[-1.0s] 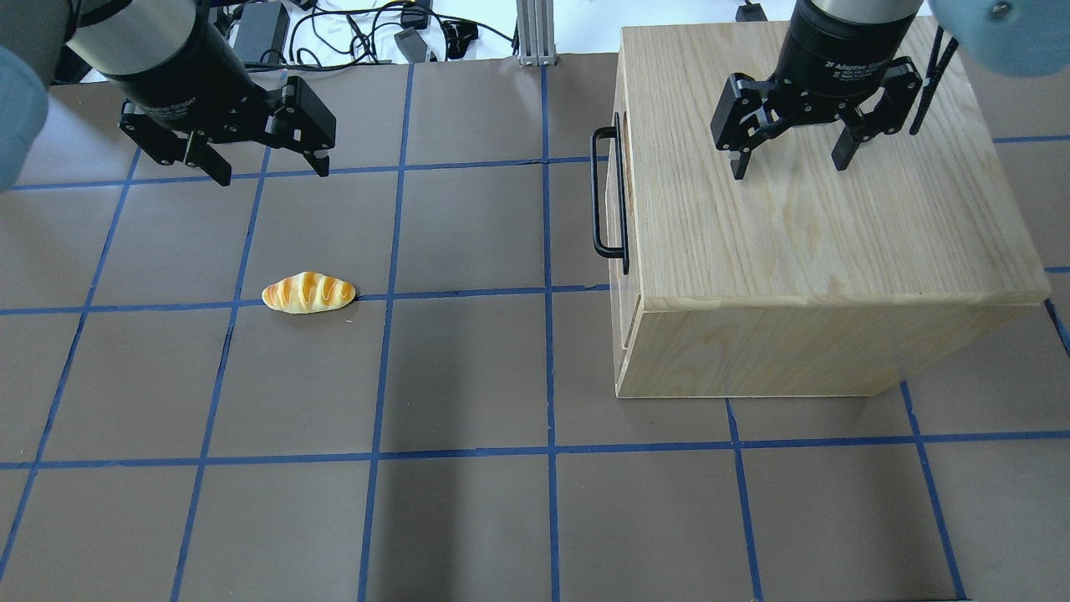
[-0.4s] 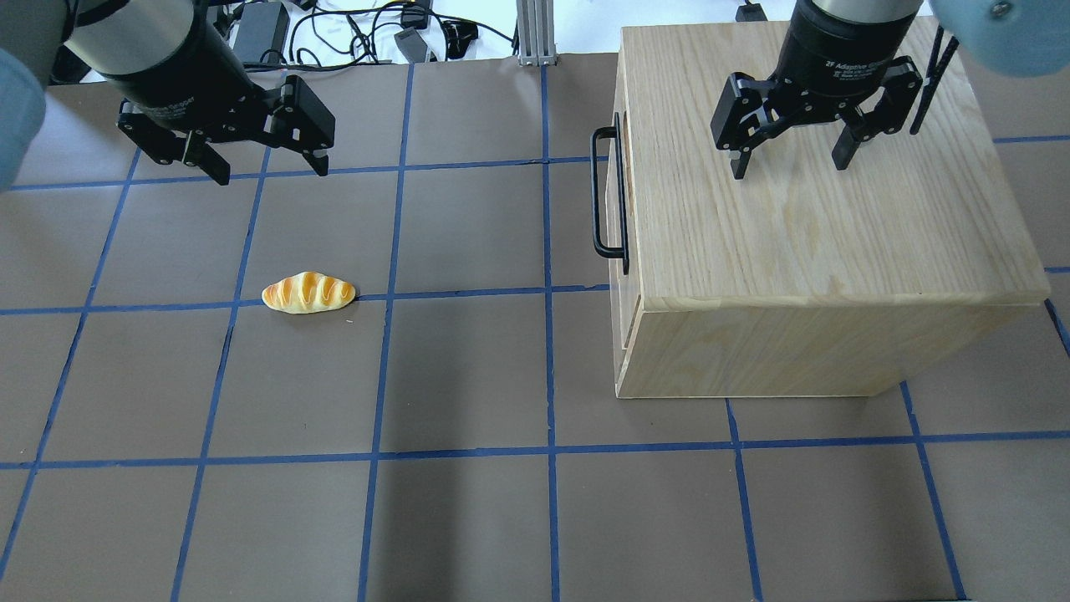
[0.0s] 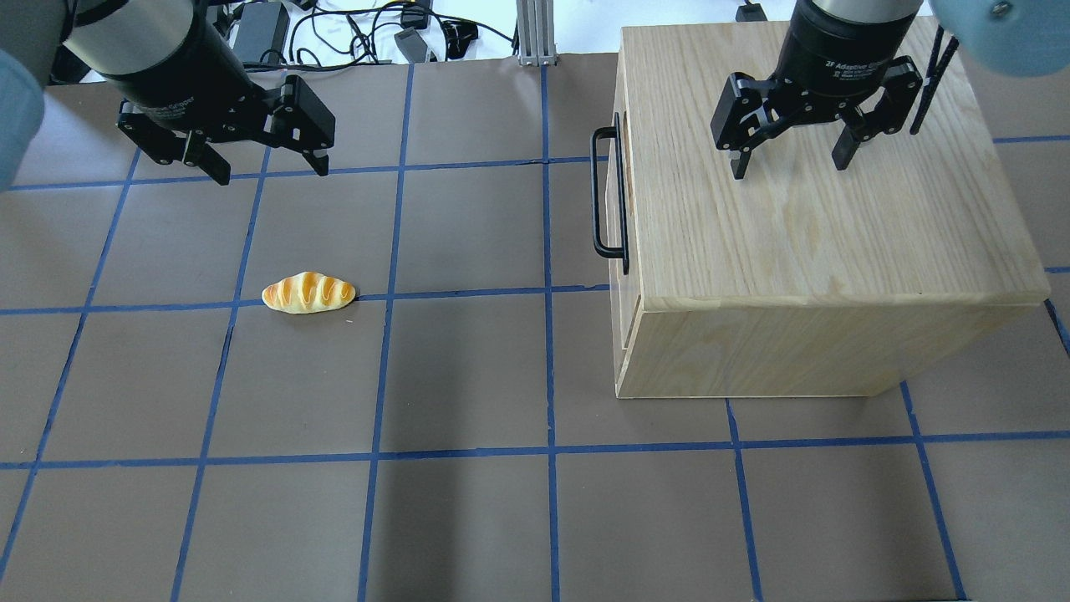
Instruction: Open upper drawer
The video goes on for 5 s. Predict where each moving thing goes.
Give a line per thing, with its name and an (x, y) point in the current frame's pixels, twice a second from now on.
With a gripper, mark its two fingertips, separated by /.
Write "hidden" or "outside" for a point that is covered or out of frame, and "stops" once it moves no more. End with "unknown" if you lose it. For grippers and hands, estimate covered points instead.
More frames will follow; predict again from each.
wooden upper drawer with black handle: (729, 196) (729, 196) (729, 196) (729, 196) (729, 196) (712, 196) (648, 197) (583, 198) (534, 200) (523, 201) (523, 201)
left gripper: (226, 182)/(324, 174) (232, 185)/(330, 177) (346, 195)/(433, 184) (461, 194)/(539, 182) (519, 199)/(592, 188) (525, 205)/(595, 197) (460, 203)/(528, 194) (394, 202)/(462, 191) (332, 198)/(402, 186) (270, 200)/(354, 191) (228, 194)/(324, 188)

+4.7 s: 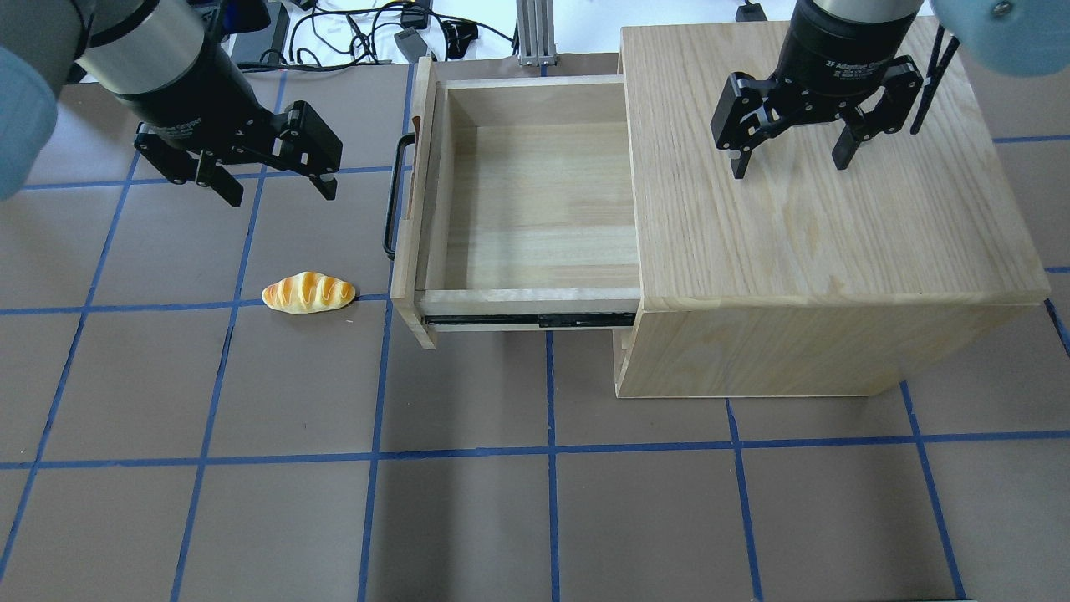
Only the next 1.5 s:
left gripper: (237, 204)/(331, 197) (219, 185)/(318, 179) (214, 168)/(313, 163) (217, 152)/(314, 147)

